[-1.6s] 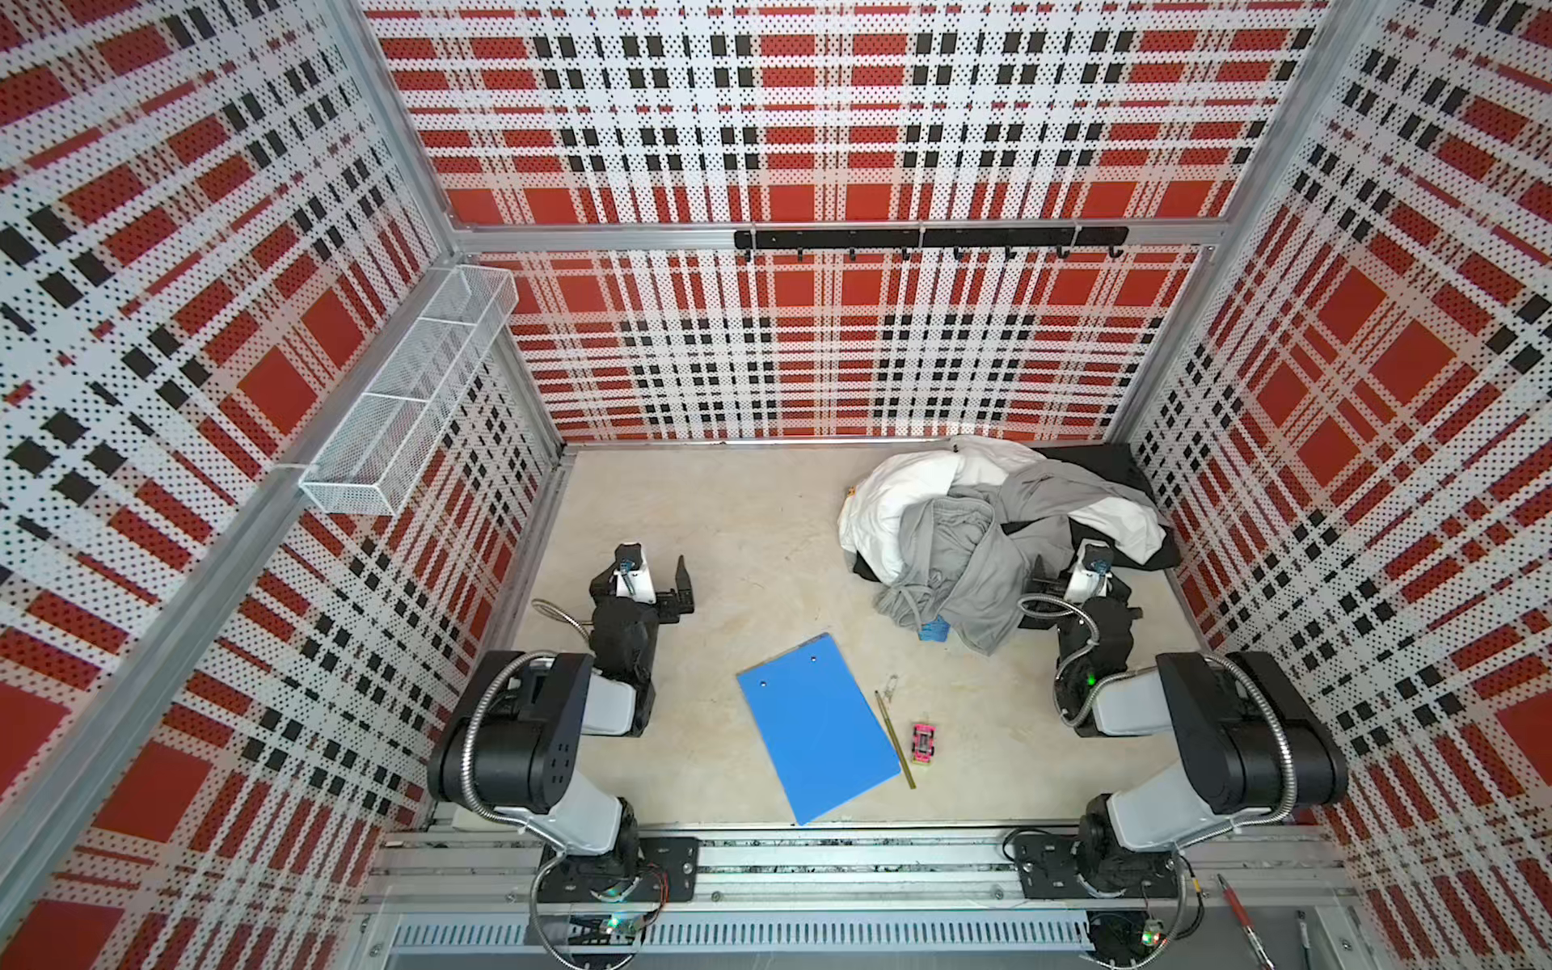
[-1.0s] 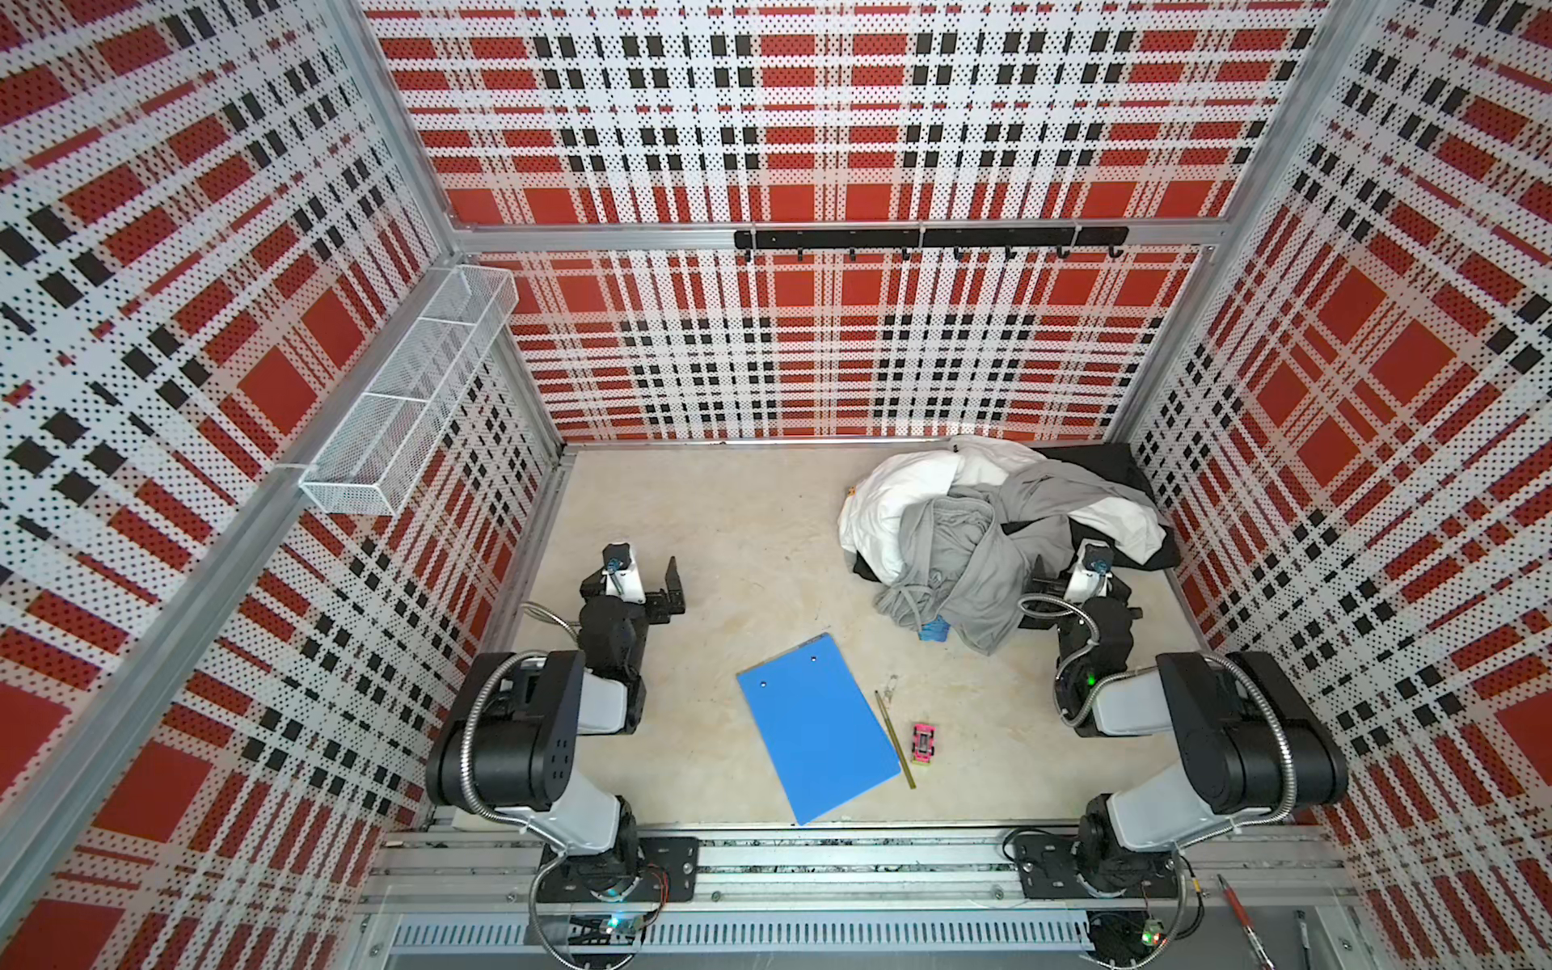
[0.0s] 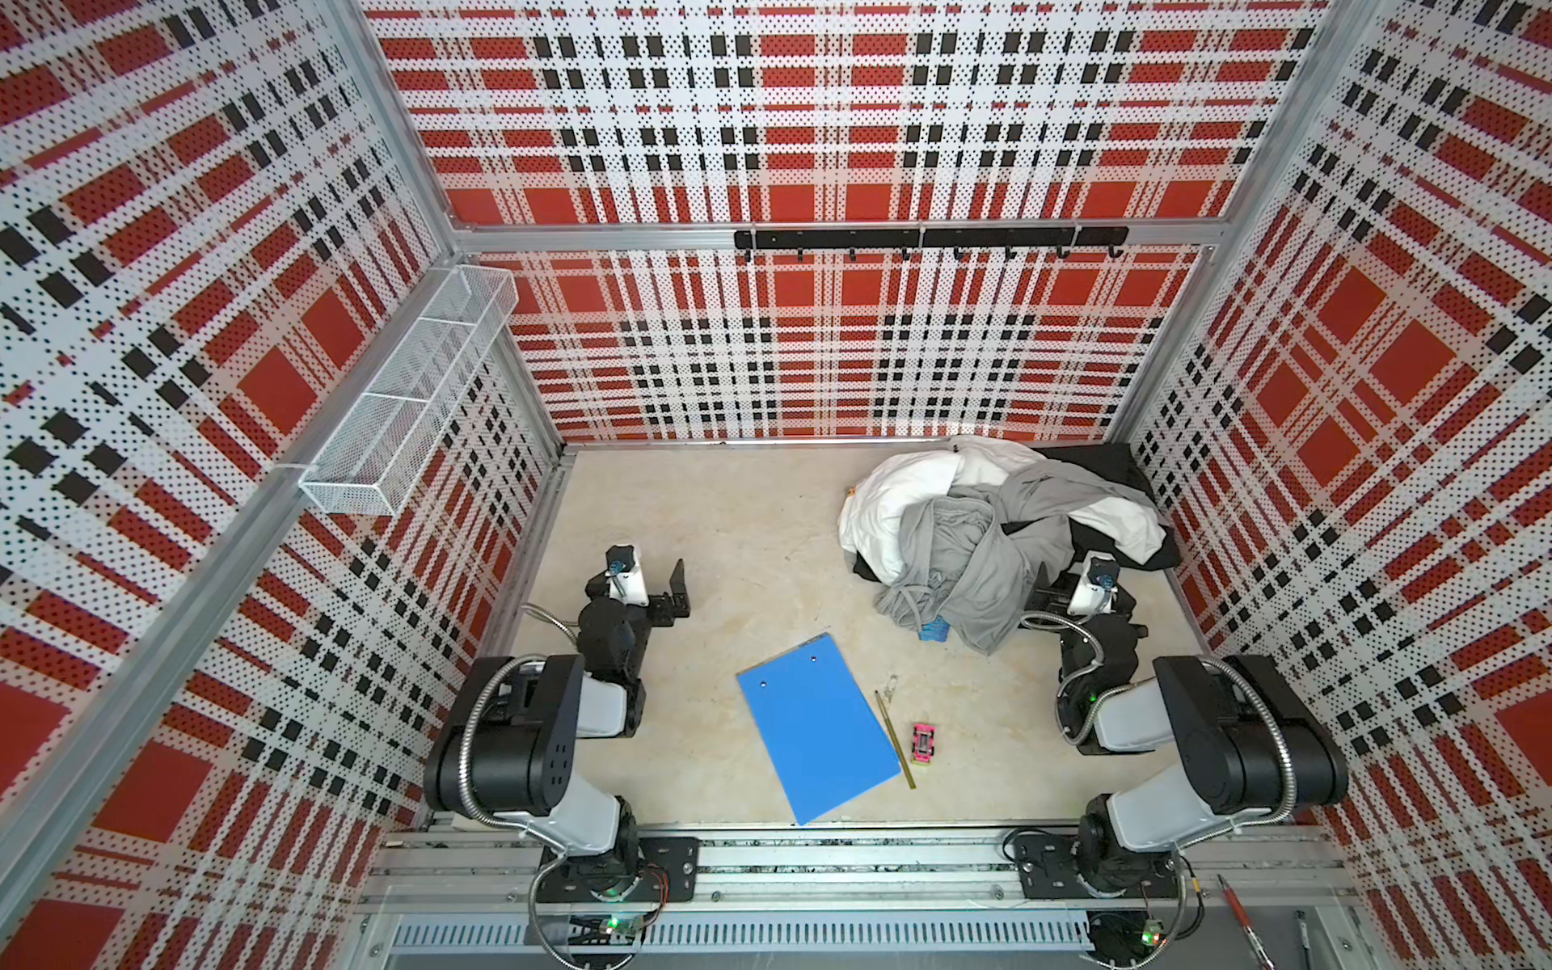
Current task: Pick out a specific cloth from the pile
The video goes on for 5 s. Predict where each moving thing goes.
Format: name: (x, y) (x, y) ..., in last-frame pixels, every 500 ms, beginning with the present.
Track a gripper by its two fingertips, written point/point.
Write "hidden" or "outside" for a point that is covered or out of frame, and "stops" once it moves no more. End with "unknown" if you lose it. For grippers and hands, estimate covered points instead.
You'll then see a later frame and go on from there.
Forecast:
rainbow striped cloth: (975, 577) (975, 577) (975, 577) (975, 577) (975, 577) (978, 577) (1001, 575) (1055, 577) stops
white cloth with orange patch: (897, 504) (897, 504) (897, 504) (897, 504) (897, 504) (898, 506) (904, 517) (904, 563) (882, 574) stops
black cloth: (1086, 521) (1086, 521) (1086, 521) (1086, 521) (1086, 521) (1086, 519) (1085, 506) (1069, 487) (1059, 494) stops
robot's left gripper: (624, 563)/(680, 563) (624, 553)/(683, 555) (684, 479)/(744, 485) (731, 411)/(782, 433) (728, 438)/(767, 460) (712, 432)/(759, 460) (714, 434)/(761, 462) (715, 436)/(763, 464) (715, 437)/(762, 465) (720, 438)/(767, 467) (726, 442)/(775, 472)
robot's right gripper: (1042, 566)/(1105, 576) (1052, 566)/(1117, 578) (1043, 515)/(1104, 530) (989, 526)/(1042, 542) (1035, 550)/(1081, 583) (1023, 573)/(1043, 592) (1078, 526)/(1081, 529) (1007, 455)/(1011, 456) (957, 499)/(997, 500) (1010, 528)/(1059, 551) (1029, 543)/(1030, 543)

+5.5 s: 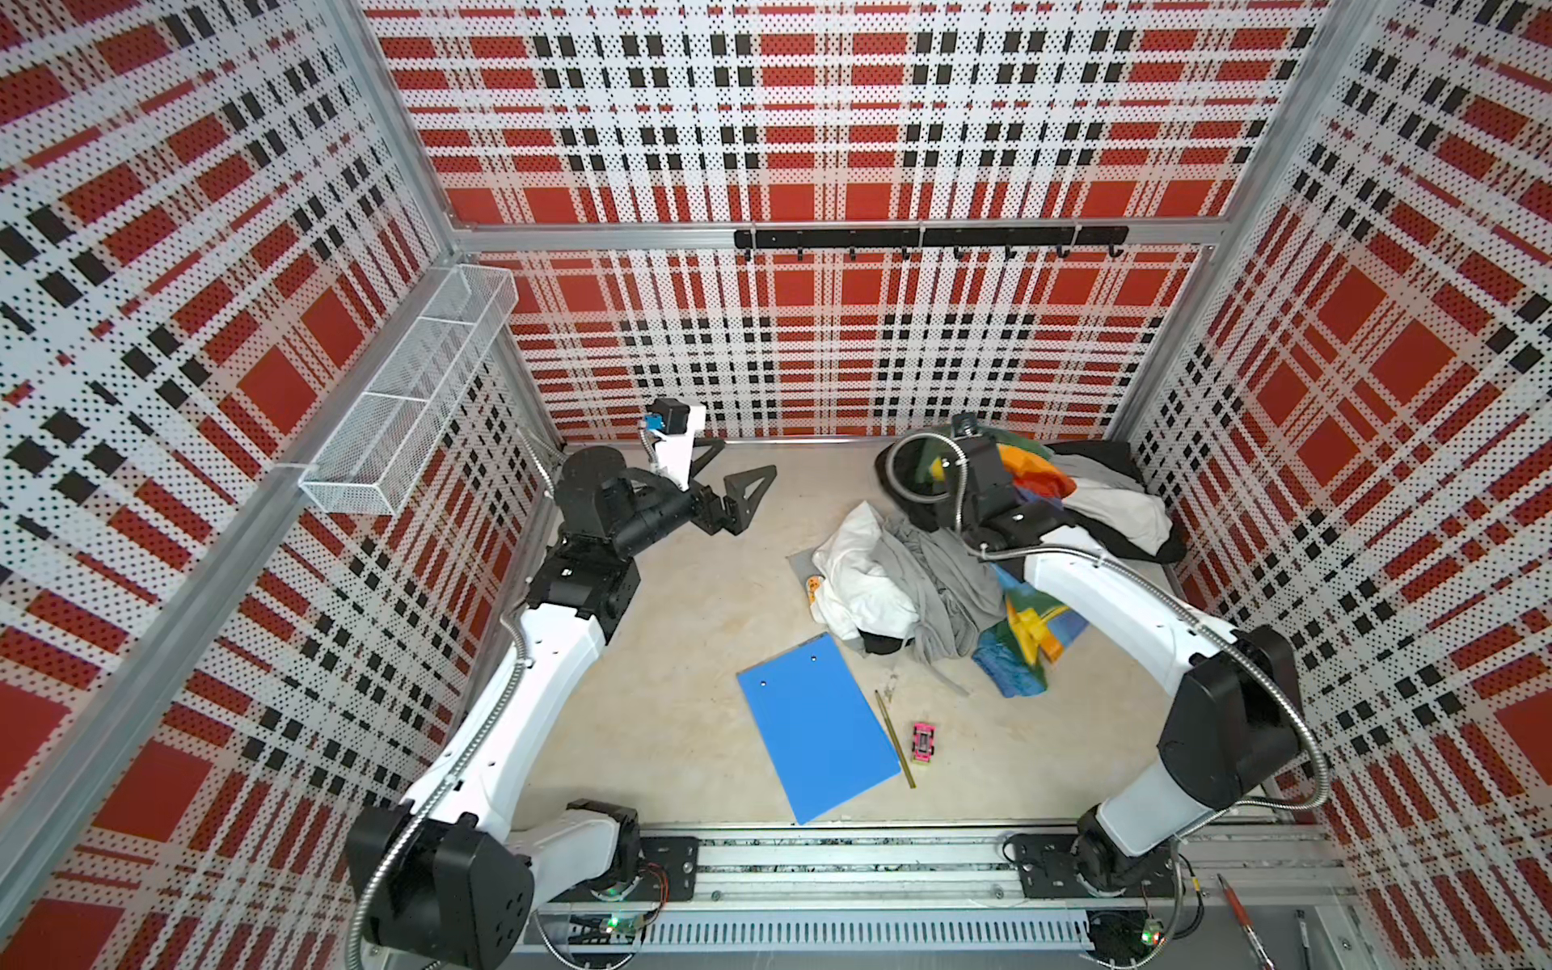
rainbow striped cloth: (1026, 565) (991, 594) (1008, 587) (1023, 579) (1030, 568) (1043, 558) (1043, 558) (1043, 558) (1043, 558) (1043, 553) (1042, 543)
white cloth with orange patch: (861, 577) (843, 587) (860, 577) (875, 570) (886, 558) (902, 541) stops
grey cloth: (941, 587) (923, 619) (939, 611) (955, 606) (964, 596) (977, 579) stops
robot's left gripper: (726, 442)/(774, 472) (720, 445)/(770, 471) (720, 445)/(769, 471) (714, 445)/(764, 469) (714, 445)/(764, 469) (718, 445)/(767, 471) (732, 447)/(778, 477) (793, 477)/(823, 521) stops
robot's right gripper: (972, 480)/(973, 480) (910, 542)/(913, 540) (959, 524)/(991, 520) (881, 539)/(924, 525) (890, 560)/(924, 554) (912, 537)/(948, 538) (1000, 530)/(1043, 543) (1038, 566)/(1094, 592) (1024, 590)/(1063, 602) (1055, 583)/(1056, 583) (1076, 530)/(1077, 530)

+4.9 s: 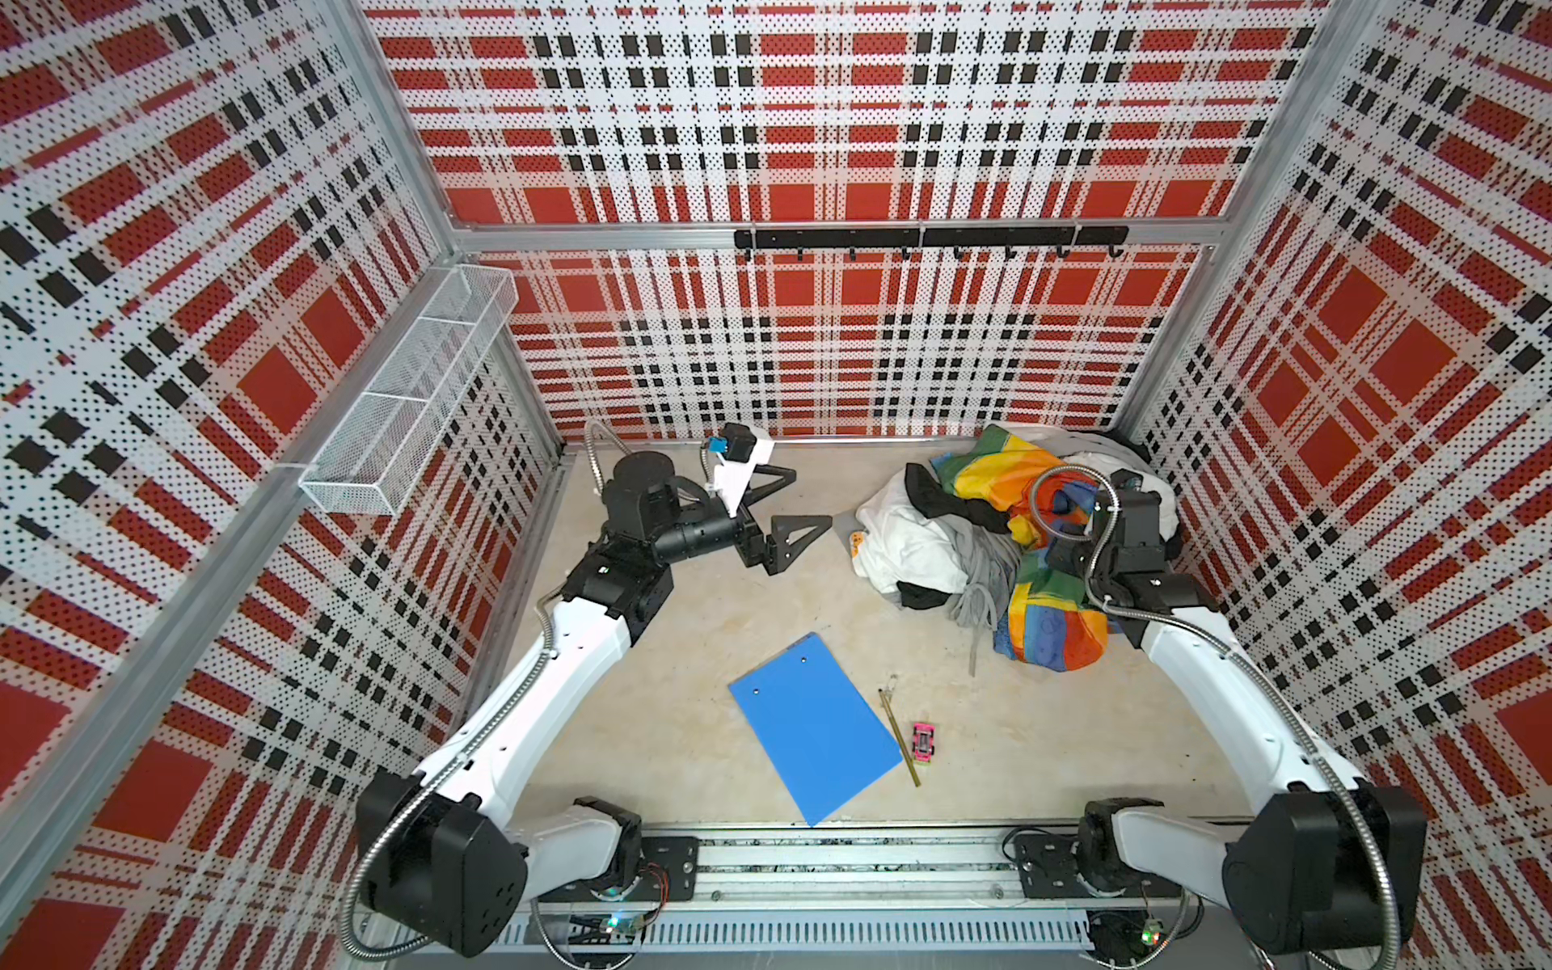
rainbow striped cloth: (1040, 543) (1052, 540) (1050, 524) (1050, 492) (1060, 468) (1089, 407) (1084, 449) (1066, 402) (992, 399) (915, 396) (861, 403)
robot's left gripper: (798, 476)/(829, 522) (800, 477)/(831, 523) (803, 478)/(835, 525) (816, 488)/(846, 534) (819, 490)/(850, 536) (821, 492)/(852, 538) (821, 492)/(852, 538) (819, 491)/(851, 537) (801, 478)/(834, 523) (757, 457)/(794, 498) (720, 443)/(762, 484)
robot's right gripper: (1073, 539)/(1073, 539) (1089, 480)/(1090, 480) (1089, 425)/(1090, 425) (1095, 375)/(1095, 376) (1131, 327)/(1132, 328) (1207, 235)/(1208, 235) (1223, 183)/(1224, 183) (1177, 149)/(1179, 149) (1074, 134)/(1077, 134) (950, 145)/(953, 145) (861, 164)/(865, 163)

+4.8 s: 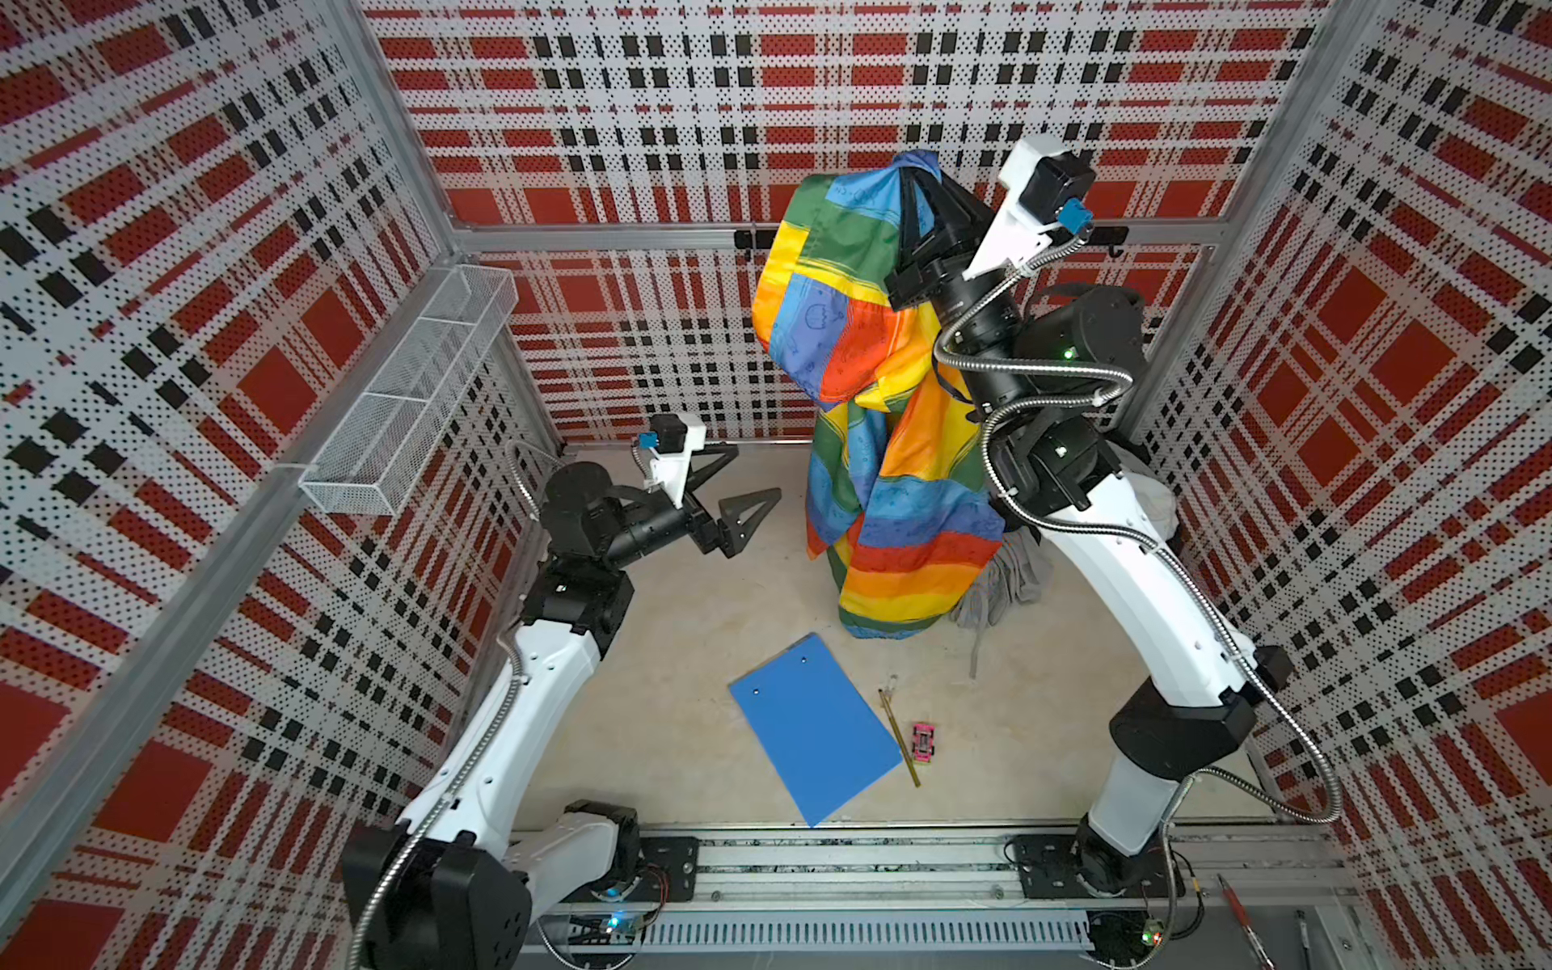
rainbow striped cloth: (885, 393) (834, 414) (805, 437) (799, 449) (794, 429) (783, 416) (772, 435) (766, 445) (757, 441) (740, 441) (727, 504)
robot's left gripper: (737, 450)/(776, 491) (715, 439)/(757, 482) (714, 439)/(755, 482) (725, 442)/(762, 484) (753, 449)/(792, 483) (743, 459)/(789, 477) (713, 455)/(765, 477) (740, 464)/(780, 493) (745, 460)/(786, 489) (672, 437)/(724, 453) (638, 444)/(690, 448)
robot's right gripper: (907, 160)/(910, 159) (819, 190)/(823, 189) (787, 213)/(789, 213) (755, 253)/(757, 253) (779, 215)/(781, 214) (781, 206)/(783, 205) (768, 231)/(771, 230) (749, 256)/(751, 255) (758, 263)/(760, 262) (744, 242)/(745, 241) (755, 347)/(757, 347)

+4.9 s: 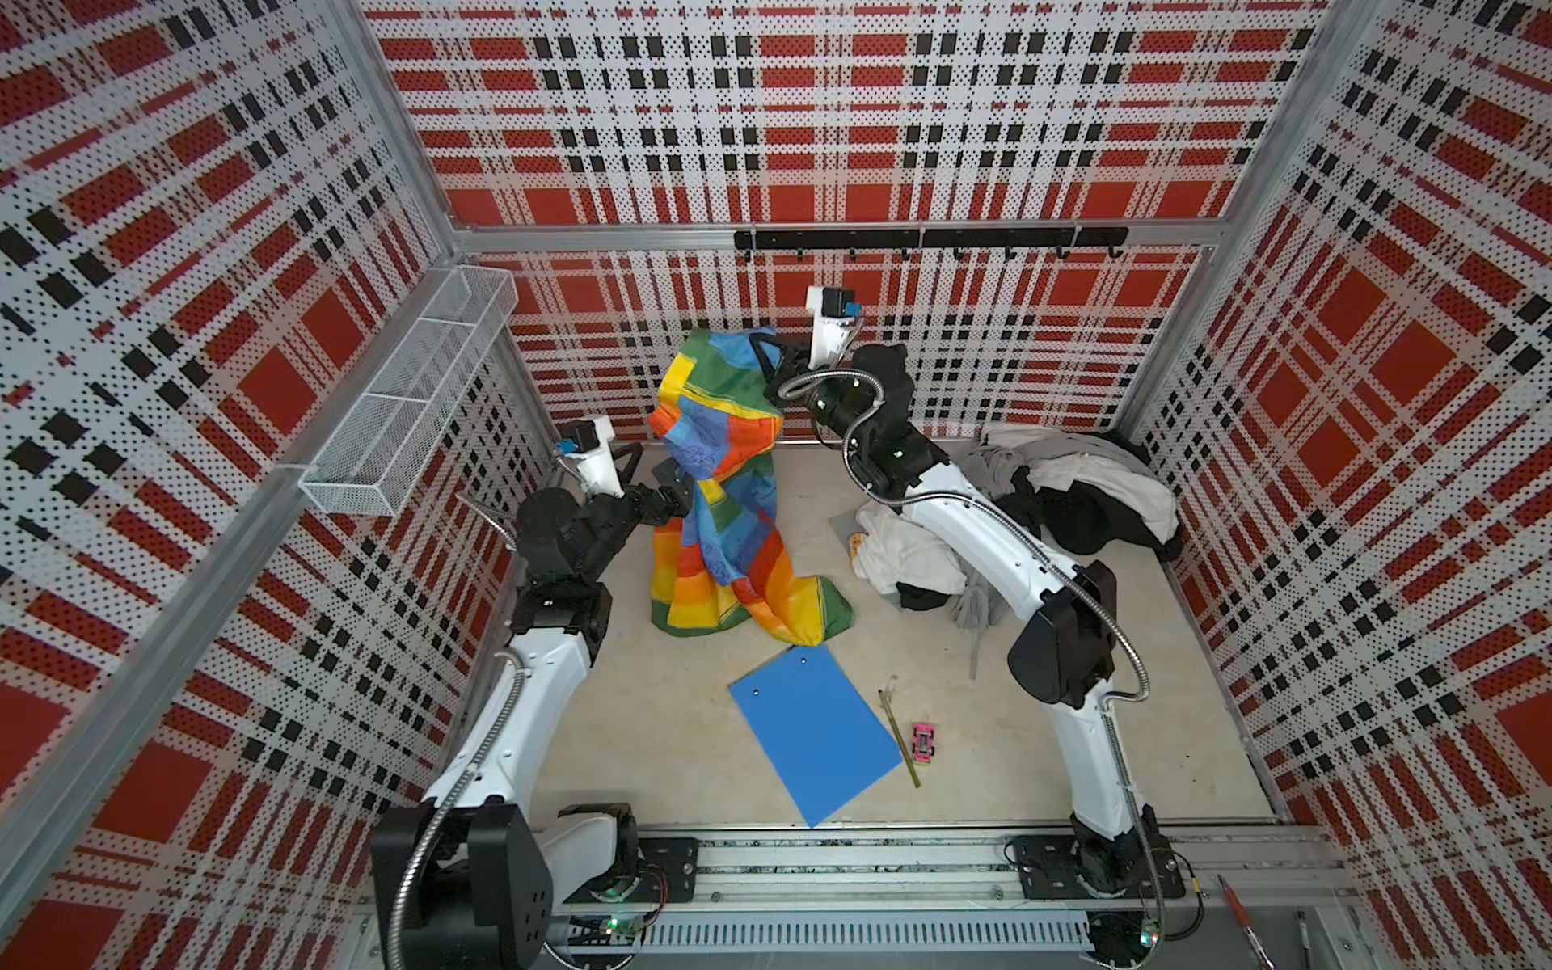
rainbow striped cloth: (728, 500) (726, 531) (724, 562) (723, 584) (726, 584) (732, 584) (745, 580) (758, 567) (734, 517) (709, 499) (699, 515)
robot's left gripper: (641, 444)/(692, 448) (624, 442)/(677, 447) (636, 446)/(687, 453) (640, 448)/(690, 454) (707, 450)/(765, 452) (719, 566)/(774, 563) (719, 629)/(774, 621) (762, 603)/(762, 603) (714, 478)/(715, 478) (656, 397)/(657, 397) (682, 492)/(683, 492)
robot's right gripper: (752, 332)/(754, 332) (778, 427)/(779, 427) (745, 493)/(750, 491) (730, 577)/(757, 561) (809, 555)/(852, 524) (887, 568)/(936, 540) (898, 573)/(948, 547) (910, 577)/(961, 554) (920, 575)/(971, 554) stops

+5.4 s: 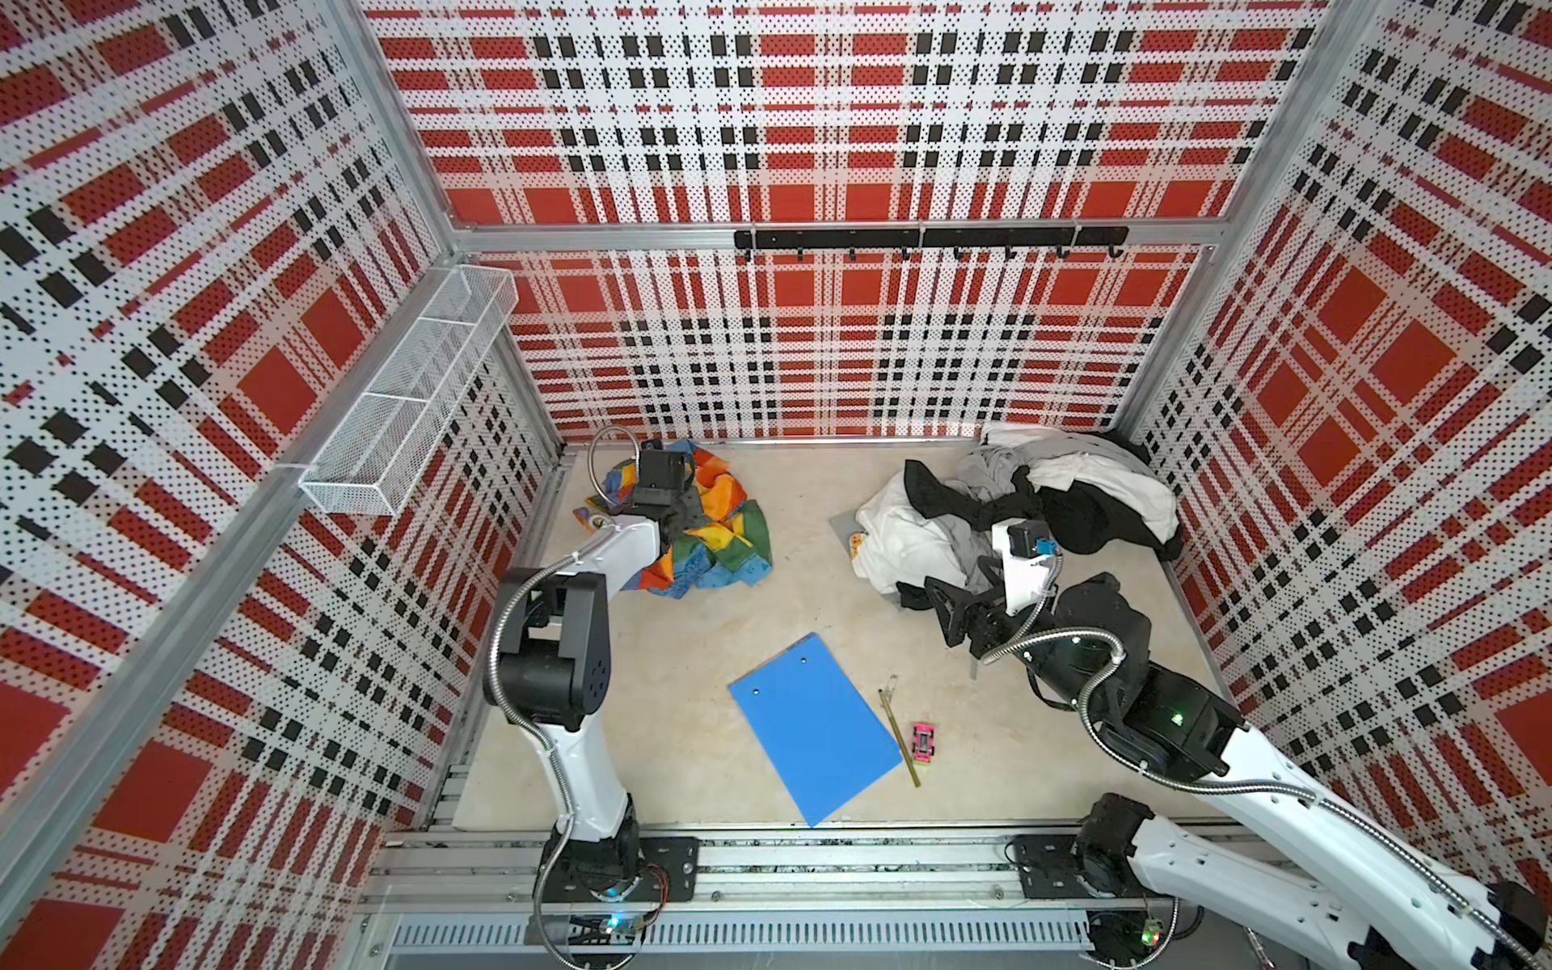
robot's left gripper: (676, 506)/(681, 505) (667, 520)/(699, 509) (604, 451)/(654, 433) (648, 526)/(682, 515) (647, 517)/(682, 503) (685, 512)/(721, 500) (690, 524)/(726, 512) (671, 490)/(727, 478) (648, 527)/(709, 520) (644, 559)/(706, 555) (621, 569)/(681, 562)
robot's right gripper: (928, 578)/(979, 559) (929, 579)/(980, 560) (931, 578)/(981, 559) (936, 580)/(992, 559) (939, 583)/(999, 560) (937, 584)/(997, 561) (938, 584)/(997, 561) (942, 594)/(1001, 564) (954, 595)/(1013, 560) (991, 559)/(1048, 553) (1020, 561)/(1079, 567)

